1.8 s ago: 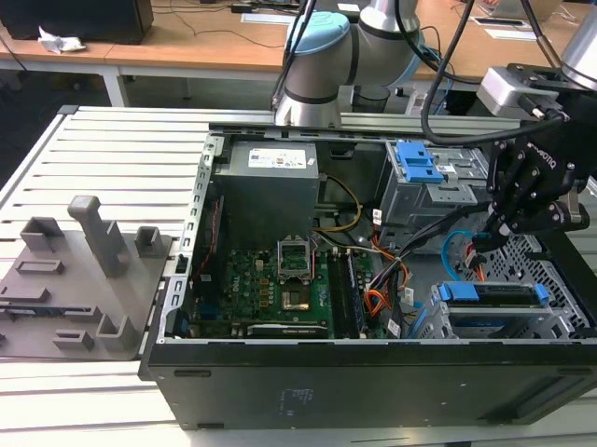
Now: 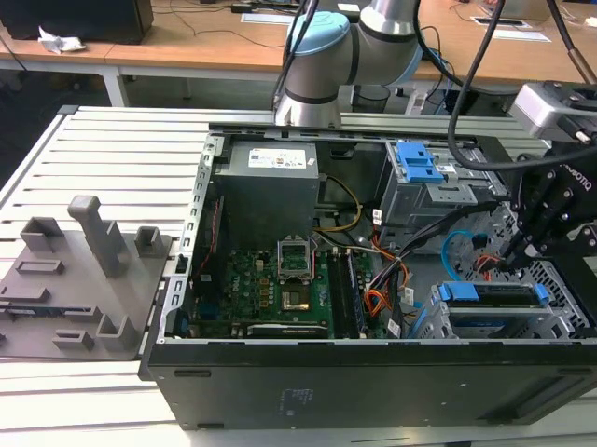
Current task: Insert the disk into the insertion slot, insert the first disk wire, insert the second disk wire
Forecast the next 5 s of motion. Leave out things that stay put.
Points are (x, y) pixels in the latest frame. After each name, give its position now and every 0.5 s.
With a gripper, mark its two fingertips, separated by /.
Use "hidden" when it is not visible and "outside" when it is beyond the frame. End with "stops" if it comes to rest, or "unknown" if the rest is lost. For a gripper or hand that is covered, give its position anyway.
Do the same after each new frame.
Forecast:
gripper: (509, 257)/(512, 262) (512, 264)/(515, 268) (513, 265)/(516, 270) (514, 267)/(517, 272) (514, 272)/(517, 277) (514, 274)/(517, 279) (513, 276)/(516, 280) (512, 279)/(515, 284) (512, 281)/(515, 286) (510, 278)/(516, 289) (512, 276)/(518, 287)

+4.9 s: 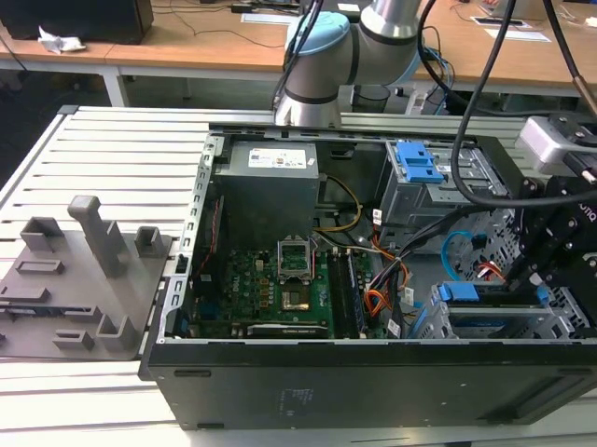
gripper: (511, 278)/(517, 289) (523, 262)/(530, 274) (531, 254)/(538, 265) (533, 257)/(536, 261) (535, 258)/(535, 259) (527, 259)/(528, 260) (518, 267)/(518, 267) (507, 270)/(507, 270) stops

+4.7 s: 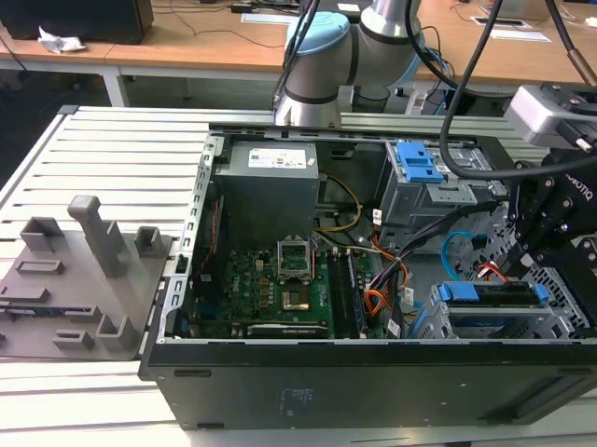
gripper: (506, 270)/(507, 271) (502, 263)/(511, 279) (499, 258)/(511, 278) (495, 250)/(506, 270) (489, 239)/(500, 258) (483, 237)/(493, 256) (485, 233)/(497, 251) (470, 229)/(482, 248) (466, 234)/(478, 253) (466, 235)/(477, 252) (470, 241)/(473, 246)

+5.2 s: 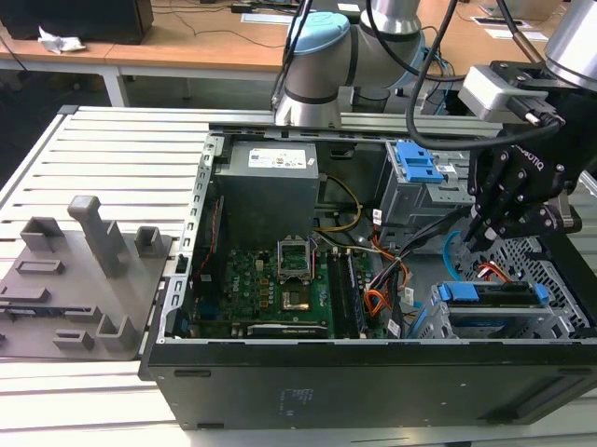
blue SATA data cable: (460, 252) (460, 252) (461, 252) (462, 253) (464, 257) (466, 260) stops
gripper: (470, 241)/(473, 246) (470, 241)/(472, 246) (469, 240)/(471, 245) (471, 244)/(473, 249) (477, 256)/(479, 261) (478, 262)/(480, 267) (477, 263)/(480, 268) (477, 264)/(479, 269) (480, 264)/(482, 269) (483, 269)/(485, 274) (485, 273)/(488, 278)

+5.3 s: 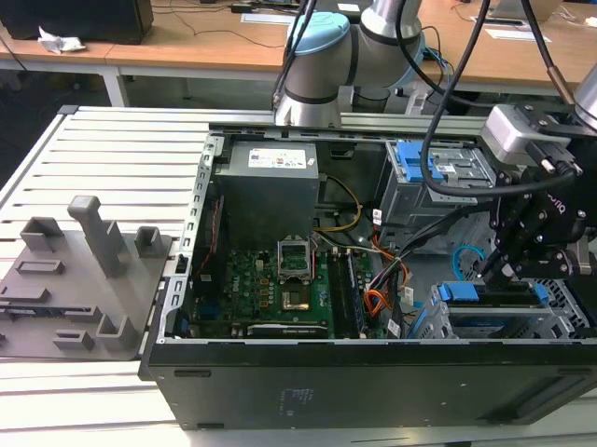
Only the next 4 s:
gripper: (487, 274)/(489, 279) (488, 276)/(491, 281) (490, 278)/(492, 282) (490, 280)/(492, 285) (488, 282)/(491, 287) (487, 279)/(492, 290) (502, 260)/(508, 271) (505, 256)/(511, 267) (507, 259)/(509, 263)

